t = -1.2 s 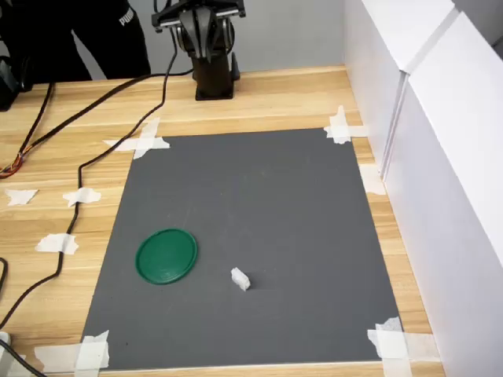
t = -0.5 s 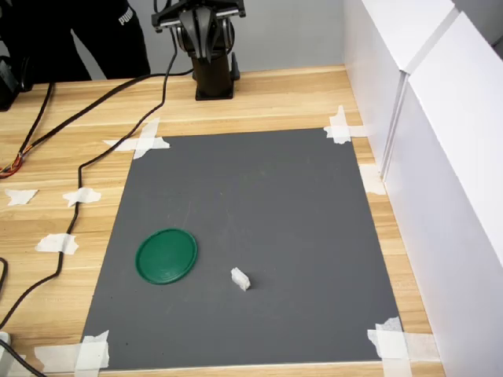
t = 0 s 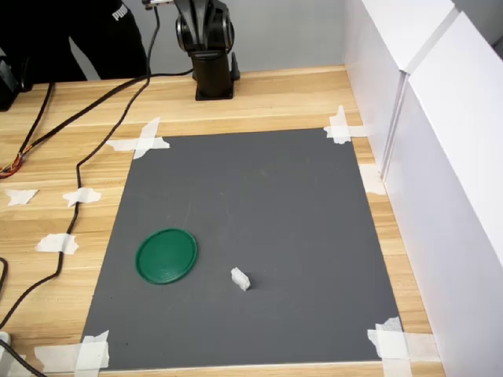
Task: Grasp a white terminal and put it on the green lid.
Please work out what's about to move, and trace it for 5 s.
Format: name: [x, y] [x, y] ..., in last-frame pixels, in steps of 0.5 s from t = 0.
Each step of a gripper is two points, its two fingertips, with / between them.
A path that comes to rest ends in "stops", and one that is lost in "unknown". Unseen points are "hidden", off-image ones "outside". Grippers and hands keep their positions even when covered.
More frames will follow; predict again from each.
white terminal: [240, 279] [240, 279] [240, 279] [240, 279] [240, 279] [240, 279] [240, 279] [240, 279] [241, 280] [240, 276] [227, 252]
gripper: [200, 49]/[200, 49] [187, 62]/[187, 62] [181, 96]/[161, 100] [196, 150]/[134, 172] [218, 191]/[170, 228] [246, 221]/[206, 260] [249, 244]/[211, 283] [257, 258]/[222, 296] [256, 268]/[222, 305] [244, 279]/[239, 285] [227, 246]/[222, 251]

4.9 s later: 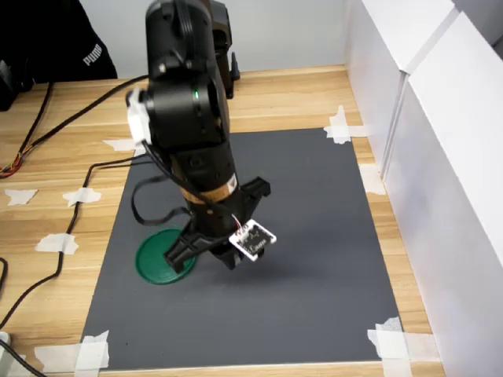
white terminal: [234, 256] [196, 237] [158, 218] [161, 232] [163, 244] stops
gripper: [235, 256]/[230, 261] [177, 224]/[170, 229] [161, 220]/[154, 224] [164, 236]/[158, 240] [168, 242]/[160, 247] [174, 235]/[142, 254] [142, 148]/[119, 151] [140, 33]/[140, 33] [167, 59]/[167, 59] [180, 55]/[180, 55] [189, 68]/[189, 68]

